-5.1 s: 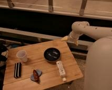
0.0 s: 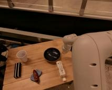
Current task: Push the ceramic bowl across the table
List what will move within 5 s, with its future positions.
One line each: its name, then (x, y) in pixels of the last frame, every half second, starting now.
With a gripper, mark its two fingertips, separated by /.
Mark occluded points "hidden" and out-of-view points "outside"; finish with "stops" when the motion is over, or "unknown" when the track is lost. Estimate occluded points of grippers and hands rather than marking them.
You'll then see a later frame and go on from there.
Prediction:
black ceramic bowl: (52, 55) (50, 55) (48, 54) (49, 54) (49, 54) (49, 54) (48, 54) (48, 54) (47, 54) (47, 54) (46, 54)
robot's right gripper: (63, 54)/(64, 54) (61, 55)/(62, 55) (58, 55)/(58, 55) (56, 56)/(62, 56) (59, 56)/(70, 56) (59, 57)/(65, 57) (55, 56)/(66, 56) (62, 58)/(73, 59) (63, 59)/(74, 60) (63, 59)/(67, 60) (60, 59)/(66, 59)

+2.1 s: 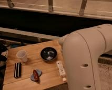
black ceramic bowl: (49, 54) (49, 54) (48, 54) (48, 54) (47, 54) (47, 54) (46, 54) (46, 54) (45, 54) (45, 53) (44, 53)
robot's right gripper: (60, 56)/(70, 57) (58, 56)/(64, 56) (55, 56)/(66, 56) (63, 59)/(74, 60) (63, 59)/(73, 60) (64, 60)/(67, 60) (60, 59)/(66, 59) (54, 57)/(64, 57) (53, 55)/(63, 56) (52, 56)/(62, 56) (52, 55)/(61, 56)

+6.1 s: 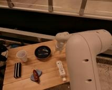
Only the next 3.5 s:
black ceramic bowl: (43, 53) (43, 53) (43, 53) (42, 53) (40, 52) (39, 51) (37, 50) (37, 50)
robot's right gripper: (54, 54)/(60, 54) (54, 55)/(57, 55) (54, 55)/(55, 55) (52, 56)/(53, 56) (49, 57)/(49, 56) (46, 56)/(47, 56) (44, 56)/(48, 56) (41, 57)/(50, 55)

